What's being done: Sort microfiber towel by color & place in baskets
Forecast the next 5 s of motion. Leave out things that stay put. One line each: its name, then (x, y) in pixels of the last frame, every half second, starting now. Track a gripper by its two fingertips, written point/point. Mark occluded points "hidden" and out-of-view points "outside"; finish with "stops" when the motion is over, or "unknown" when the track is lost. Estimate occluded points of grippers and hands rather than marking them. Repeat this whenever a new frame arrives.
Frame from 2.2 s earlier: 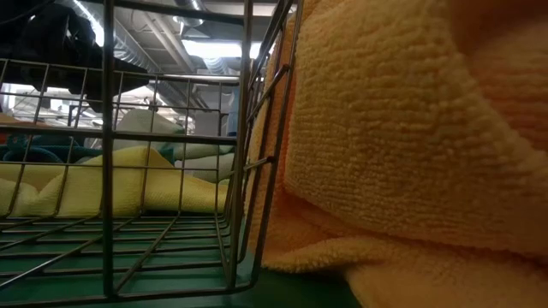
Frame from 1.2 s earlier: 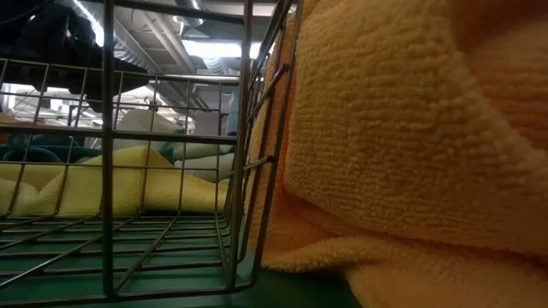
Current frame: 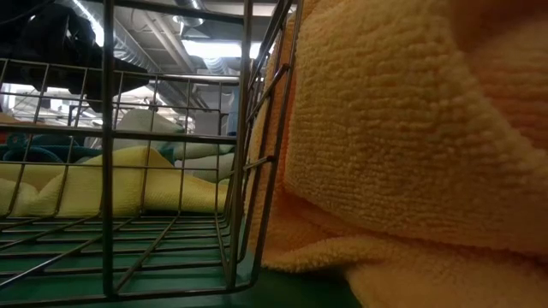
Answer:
yellow microfiber towel: hidden hidden hidden (267, 30) (260, 26) (259, 25) (260, 27) (255, 26) (250, 22) (247, 21) (156, 19)
left gripper: (150, 77)/(101, 112) (150, 77)/(101, 112) (146, 39)/(103, 92) (138, 16)/(119, 62) outside outside outside outside outside outside outside

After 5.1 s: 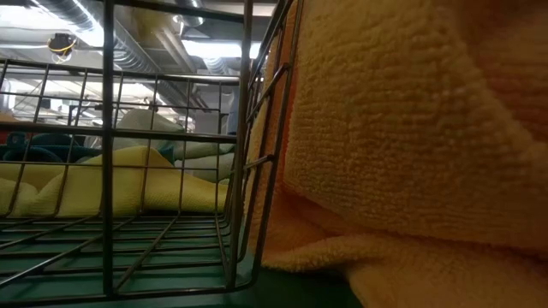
yellow microfiber towel: (156, 19) (102, 76) (83, 111) (70, 115) (47, 131) (40, 155) (39, 181) (39, 192) stops
yellow microfiber towel: hidden hidden hidden hidden hidden hidden hidden hidden (271, 19) (266, 23) (255, 24)

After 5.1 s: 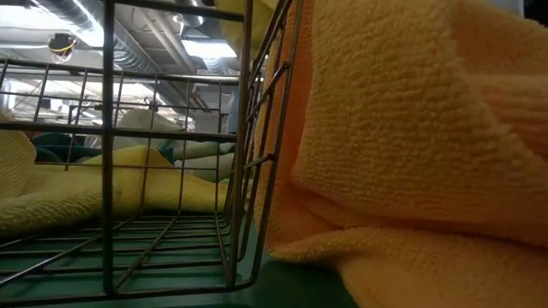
yellow microfiber towel: (39, 192) (39, 192) (39, 192) (39, 192) (40, 193) (46, 197) (53, 199) stops
yellow microfiber towel: (252, 24) (260, 18) (268, 13) (276, 7) hidden (49, 86) (64, 88) (76, 86) (71, 86) stops
left gripper: outside outside outside outside outside (138, 20)/(127, 27) (138, 53)/(128, 62) outside outside outside outside

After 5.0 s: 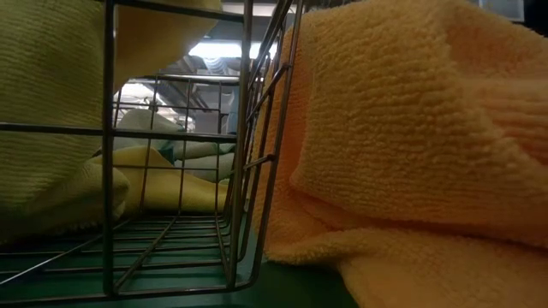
yellow microfiber towel: (70, 87) (74, 88) (82, 93) (96, 99) stops

